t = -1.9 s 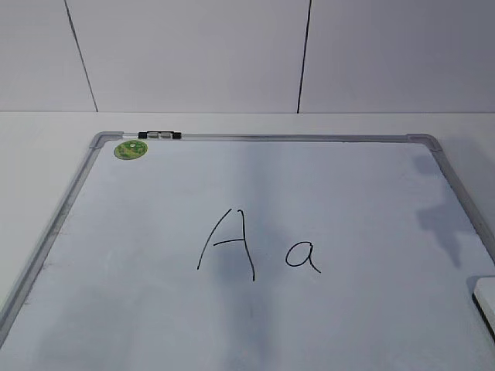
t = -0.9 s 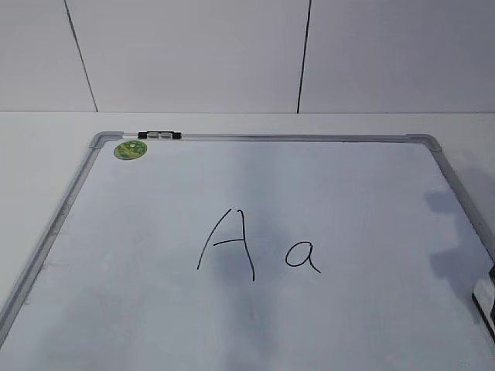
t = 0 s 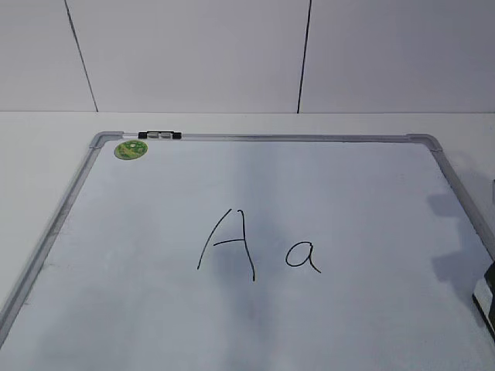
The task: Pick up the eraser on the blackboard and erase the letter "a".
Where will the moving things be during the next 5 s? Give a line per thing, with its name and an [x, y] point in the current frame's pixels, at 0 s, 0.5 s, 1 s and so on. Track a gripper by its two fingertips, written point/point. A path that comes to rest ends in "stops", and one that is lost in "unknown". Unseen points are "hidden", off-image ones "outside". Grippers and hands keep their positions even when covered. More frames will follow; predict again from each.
white eraser: [489, 306] [489, 306] [489, 306] [489, 306] [489, 306] [489, 306] [489, 306] [489, 301] [489, 294] [488, 288] [487, 296]
robot's left gripper: outside outside outside outside outside outside outside outside outside outside outside/[34, 154]
robot's right gripper: outside outside outside outside outside outside outside outside outside outside [488, 316]/outside

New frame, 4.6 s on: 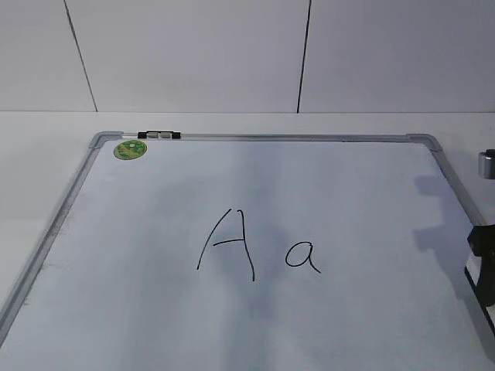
white eraser: [488, 288] [487, 299] [486, 302] [485, 304] [484, 303] [483, 303] [483, 303] [483, 303] [482, 303] [481, 306] [473, 279]
robot's left gripper: outside [10, 160]/[40, 163] [7, 196]/[34, 195] [28, 218]/[50, 217] [36, 227]/[55, 225] [39, 227]/[55, 226] [48, 228]/[55, 227] [53, 228]/[56, 228] stops
robot's right gripper: [493, 310]/outside [486, 317]/outside [484, 320]/outside [480, 320]/outside [478, 319]/outside [478, 319]/outside [478, 319]/outside [478, 319]/outside [478, 319]/outside [476, 321]/outside [460, 289]/outside

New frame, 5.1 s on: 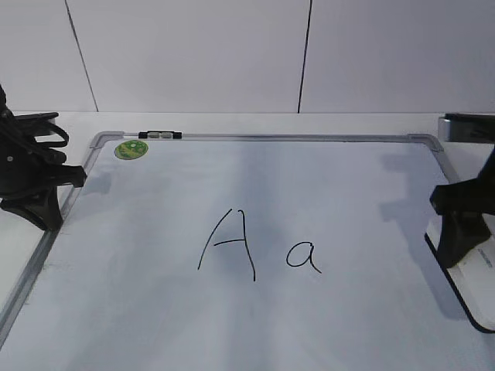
white eraser: [470, 271] [425, 237] [389, 245] [360, 251] [351, 254] [338, 263] [322, 274] [338, 265] [346, 262] [331, 273] [323, 276]
robot's right gripper: [452, 271]/outside [395, 233]/[439, 225] [343, 240]/[382, 226] [332, 250]/[370, 235] [321, 251]/[358, 238] [308, 261]/[345, 244] [291, 274]/[328, 255] [305, 267]/[342, 251] [320, 260]/[358, 246] [297, 276]/[334, 257] [294, 276]/[331, 258]

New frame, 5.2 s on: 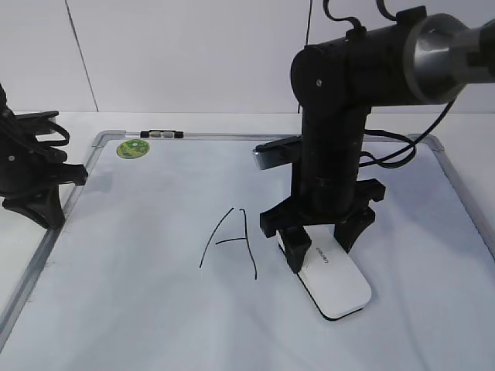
white eraser: [324, 271] [335, 262] [329, 267] [318, 274] [327, 266] [340, 234] [379, 173] [425, 172] [462, 191] [477, 201] [473, 208]
robot's right gripper: [299, 269]/[337, 252] [312, 259]/[350, 246] [297, 270]/[335, 252] [287, 278]/[324, 259] [307, 261]/[345, 249] [317, 237]/[355, 222] [340, 163]/[381, 154] [411, 151]/[456, 148] [432, 184]/[478, 179] [459, 191]/outside [452, 208]/outside

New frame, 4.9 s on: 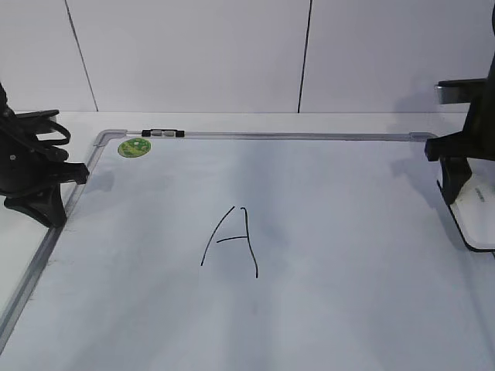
white eraser: [474, 208] [471, 210] [466, 211] [466, 199] [466, 200] [463, 203] [460, 207] stops
robot's right gripper: [453, 203]/outside [448, 204]/[492, 200] [440, 210]/[482, 206] [440, 198]/[483, 193] [441, 198]/[483, 193] [440, 198]/[482, 194] [434, 207]/[475, 203] [436, 207]/[477, 203] [435, 207]/[478, 202] [434, 207]/[478, 202] [432, 211]/[477, 206]

